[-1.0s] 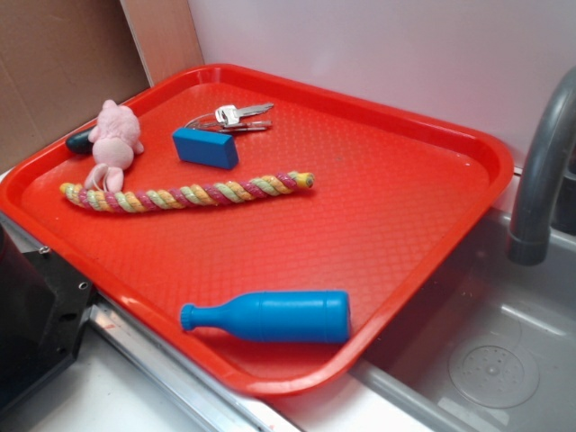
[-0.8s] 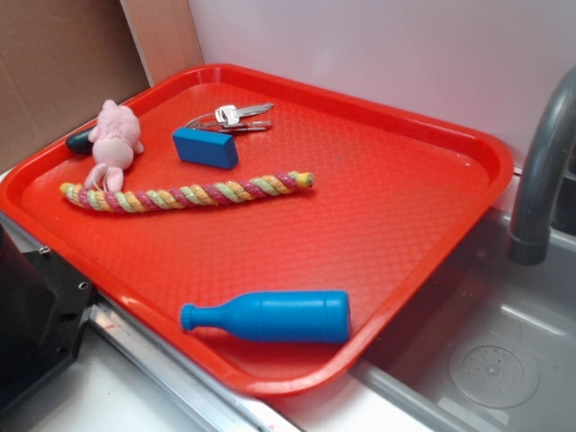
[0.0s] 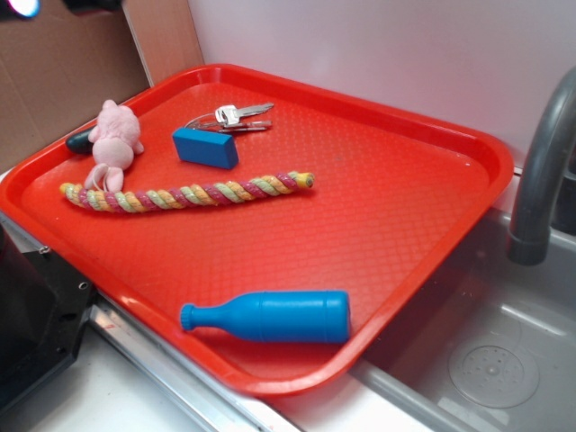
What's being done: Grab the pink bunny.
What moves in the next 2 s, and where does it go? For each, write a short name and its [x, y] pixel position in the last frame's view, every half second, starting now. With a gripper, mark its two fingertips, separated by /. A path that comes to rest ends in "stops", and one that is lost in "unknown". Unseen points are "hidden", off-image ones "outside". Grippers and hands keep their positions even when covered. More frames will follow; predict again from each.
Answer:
robot's right gripper: [39, 24]/[109, 18] [80, 75]/[146, 65] [92, 118]/[155, 112] [101, 137]/[160, 133] [112, 141]/[150, 138]

